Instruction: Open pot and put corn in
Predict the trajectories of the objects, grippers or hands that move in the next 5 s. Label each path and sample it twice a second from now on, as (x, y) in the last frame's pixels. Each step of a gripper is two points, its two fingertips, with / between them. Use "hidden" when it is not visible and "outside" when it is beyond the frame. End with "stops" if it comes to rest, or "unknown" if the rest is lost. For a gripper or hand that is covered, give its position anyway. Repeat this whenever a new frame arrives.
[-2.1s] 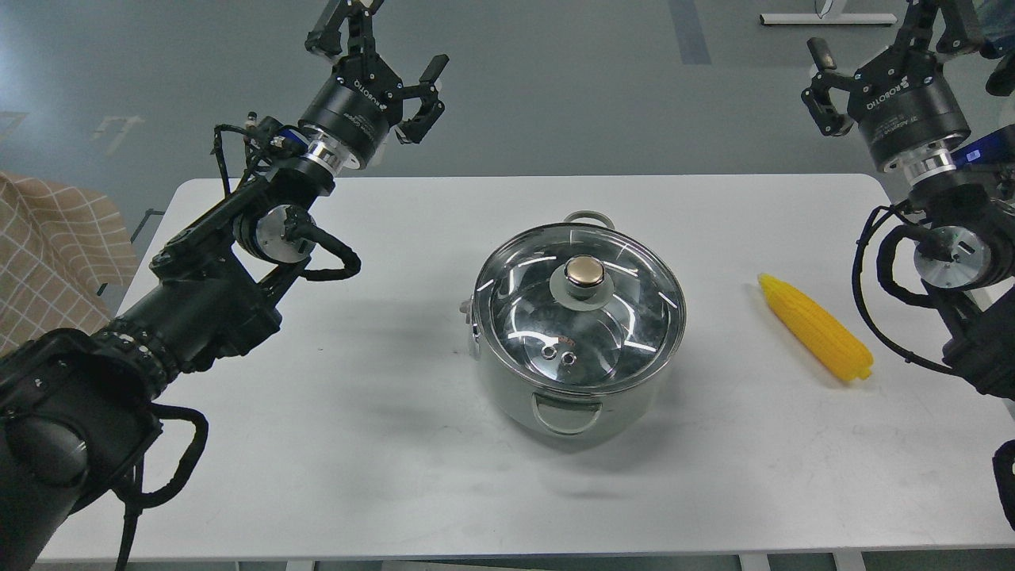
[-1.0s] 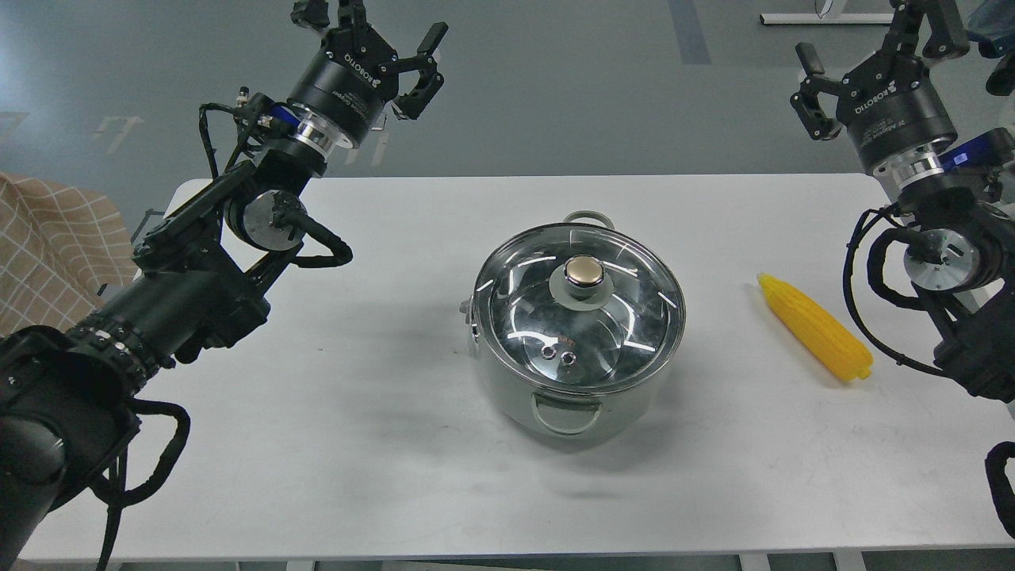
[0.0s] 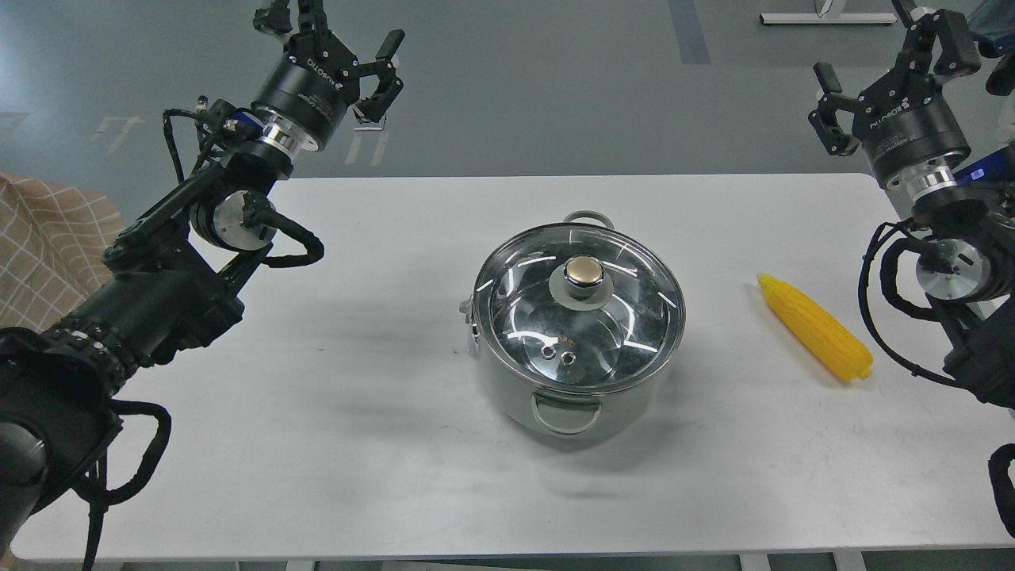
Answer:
glass pot lid: (580, 306) (580, 306) (580, 306) (580, 306) (580, 306) (580, 306) (582, 298) (547, 248) (343, 203) (280, 272) (284, 324)
robot's left gripper: outside/(396, 31) outside/(386, 43) outside (614, 101)/(571, 67) (646, 280)/(617, 215) (620, 305)/(594, 255) (615, 274)/(615, 274) (583, 190)/(583, 190) (343, 161)/(343, 161) (281, 251)/(281, 251) (295, 286)/(292, 285)
robot's right gripper: (890, 1)/(817, 65) (895, 12)/(825, 75) (868, 22)/(801, 84) (874, 30)/(808, 91) (894, 42)/(826, 103) (891, 52)/(824, 112) (886, 59)/(820, 119) (881, 59)/(815, 118) (882, 62)/(817, 121) (877, 70)/(813, 129) (873, 80)/(811, 138)

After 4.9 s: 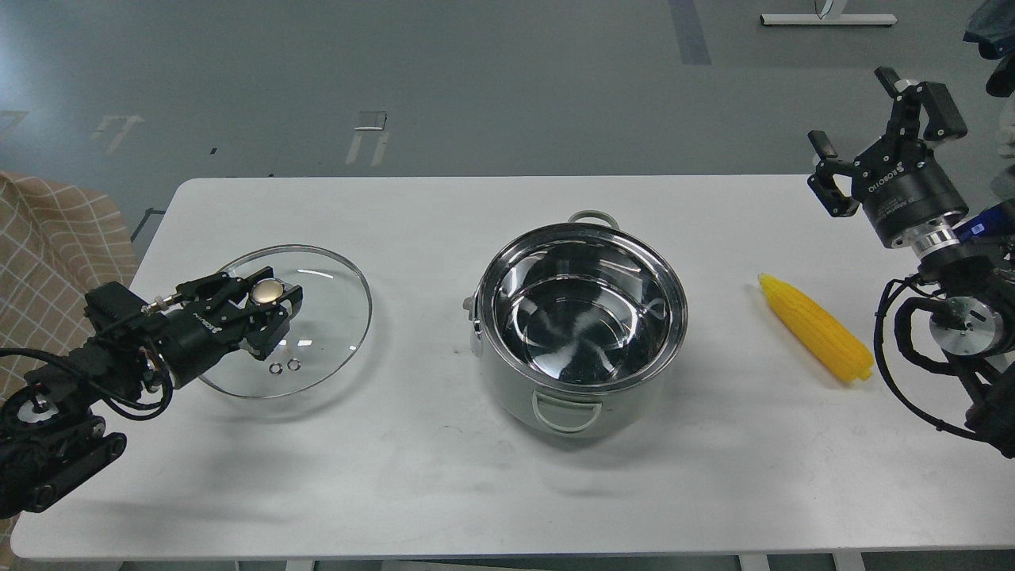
glass pot lid: (282, 322) (294, 335) stops
yellow corn cob: (817, 328) (817, 328) (817, 328) (817, 328) (817, 328) (817, 328) (817, 328) (816, 328) (739, 301) (649, 268) (599, 286)
robot's left gripper: (289, 284)/(289, 284) (309, 297)/(302, 293) (322, 314)/(286, 294) (301, 179)/(257, 172) outside outside outside outside stops
robot's right gripper: (875, 76)/(812, 134) (873, 81)/(811, 139) (873, 84)/(811, 142) (881, 76)/(818, 135) (888, 40)/(866, 104) (879, 239)/(939, 233) (787, 317)/(839, 300) (809, 344)/(810, 343) (796, 241)/(796, 241) (647, 229)/(647, 229) (600, 320)/(618, 289)

